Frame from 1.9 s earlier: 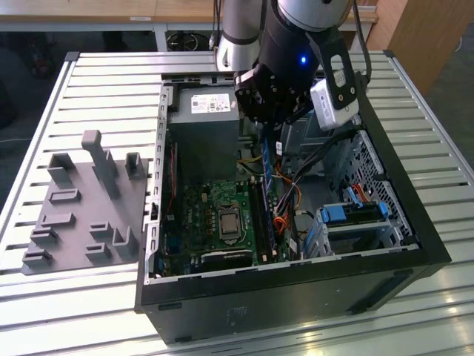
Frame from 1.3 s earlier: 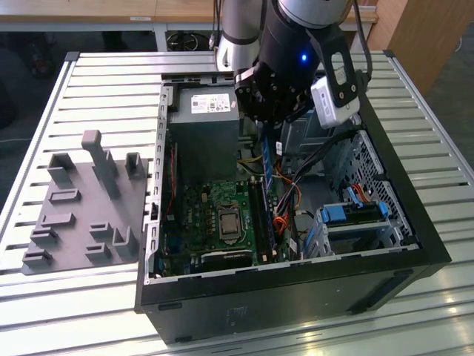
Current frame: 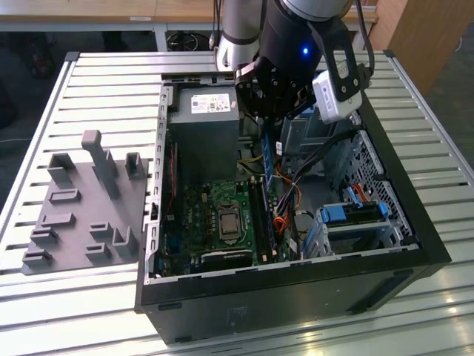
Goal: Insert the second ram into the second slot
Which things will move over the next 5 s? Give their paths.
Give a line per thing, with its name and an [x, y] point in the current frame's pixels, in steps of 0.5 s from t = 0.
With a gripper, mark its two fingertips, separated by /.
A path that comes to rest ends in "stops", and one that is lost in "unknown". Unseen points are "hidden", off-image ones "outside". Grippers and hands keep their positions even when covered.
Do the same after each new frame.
blue RAM stick: [267, 152] [267, 153] [268, 153] [268, 154] [268, 155] [268, 157] [269, 159] [269, 161] [269, 163] stops
black robot gripper: [263, 137]/[270, 137] [263, 138]/[270, 138] [263, 138]/[270, 138] [263, 139]/[270, 139] [263, 141]/[270, 141] [263, 142]/[270, 142] [264, 144]/[270, 144] [264, 146]/[270, 146] [264, 148]/[270, 148] stops

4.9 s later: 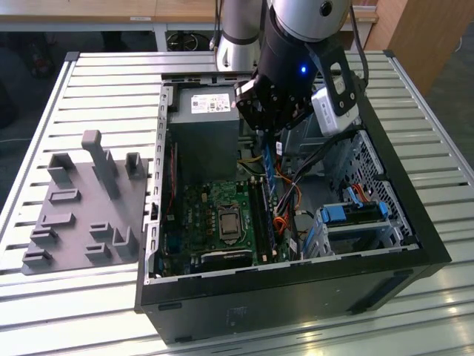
blue RAM stick: [269, 165] [269, 166] [268, 167] [268, 168] [268, 169] [268, 171] [267, 173] [267, 175] [266, 177] [266, 179] [265, 182]
black robot gripper: [264, 151]/[270, 151] [263, 151]/[270, 151] [263, 152]/[270, 152] [263, 153]/[270, 153] [263, 154]/[270, 154] [262, 156]/[269, 156] [262, 158]/[269, 158] [262, 160]/[268, 160] [261, 162]/[268, 162] [261, 164]/[267, 164] [260, 167]/[266, 167]

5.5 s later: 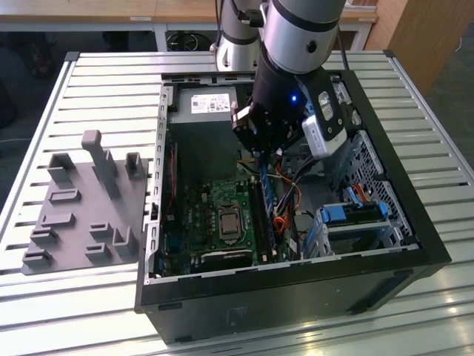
blue RAM stick: [264, 184] [264, 186] [264, 188] [264, 190] [263, 192] [263, 194] [262, 196] [261, 198] [261, 200] stops
black robot gripper: [259, 169]/[266, 169] [259, 171]/[266, 171] [259, 173]/[266, 173] [258, 175]/[265, 175] [258, 177]/[265, 177] [257, 179]/[264, 179] [257, 182]/[263, 182] [256, 184]/[263, 184] [256, 186]/[262, 186] [256, 188]/[262, 188] [256, 190]/[262, 190]

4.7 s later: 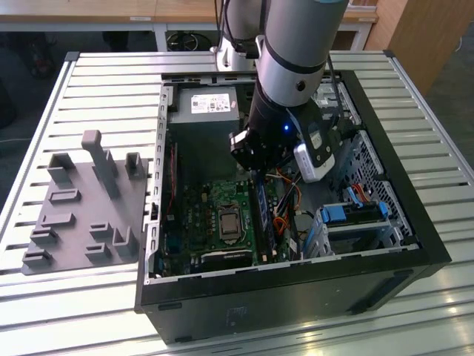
blue RAM stick: [261, 202] [260, 204] [260, 206] [260, 208] [260, 209] [260, 211] [260, 212] stops
black robot gripper: [256, 188]/[262, 188] [256, 191]/[262, 191] [256, 193]/[262, 193] [256, 195]/[261, 195] [256, 196]/[261, 196] [256, 197]/[261, 197] [256, 199]/[262, 199] stops

